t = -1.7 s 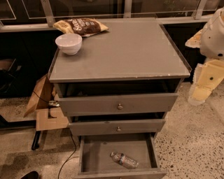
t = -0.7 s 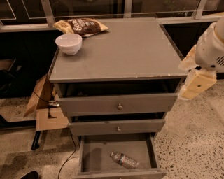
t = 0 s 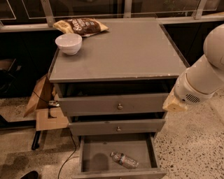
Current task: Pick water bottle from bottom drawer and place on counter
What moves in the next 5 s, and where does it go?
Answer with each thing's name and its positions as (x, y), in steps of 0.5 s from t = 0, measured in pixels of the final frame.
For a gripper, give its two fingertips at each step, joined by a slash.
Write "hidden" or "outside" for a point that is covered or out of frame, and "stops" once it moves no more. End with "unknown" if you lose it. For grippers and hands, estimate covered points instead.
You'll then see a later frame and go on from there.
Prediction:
robot gripper: (165, 108)/(166, 102) (165, 108)/(166, 102) (162, 115)/(164, 109) (156, 129)/(158, 124) (150, 140)/(152, 135) (148, 144)/(150, 139) (148, 144)/(149, 140) (145, 145)/(148, 141) (142, 148)/(144, 144) (138, 152)/(140, 148) (136, 154)/(139, 150)

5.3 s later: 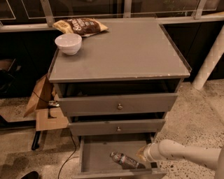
robot gripper: (137, 155)/(139, 150) (134, 156)/(137, 151) (131, 157)/(135, 151) (127, 160)/(133, 151) (126, 162)/(133, 151) (125, 164)/(133, 152) (123, 165)/(131, 153) (121, 166)/(129, 153) (120, 167)/(128, 154) (120, 167)/(127, 155) (120, 167)/(126, 156)

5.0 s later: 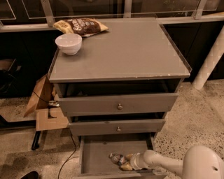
clear plastic water bottle: (124, 162) (124, 161) (124, 162) (125, 161) (126, 158) (125, 153) (125, 151) (124, 149) (122, 143) (120, 136) (119, 133)
robot gripper: (120, 167)/(126, 156) (120, 166)/(126, 157) (121, 167)/(126, 157) (122, 166)/(127, 156) (124, 164)/(129, 152) (123, 159)/(127, 147) (124, 158)/(127, 145) (123, 156)/(127, 143) (121, 150)/(125, 136) (118, 143)/(123, 128) (117, 140)/(122, 125)

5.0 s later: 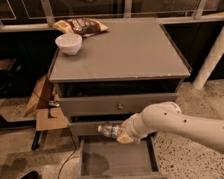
clear plastic water bottle: (119, 133) (121, 126) (122, 114) (123, 101) (123, 88) (118, 69) (111, 59) (107, 56) (106, 56) (108, 58) (109, 59)
robot gripper: (117, 140)/(122, 125) (118, 133)/(123, 118) (119, 122)/(124, 105) (120, 110)/(125, 91) (120, 96)/(125, 78) (116, 78)/(120, 60) (110, 67)/(114, 50) (106, 64)/(111, 48) (105, 64)/(110, 48) (106, 65)/(111, 50) (106, 66)/(111, 51)

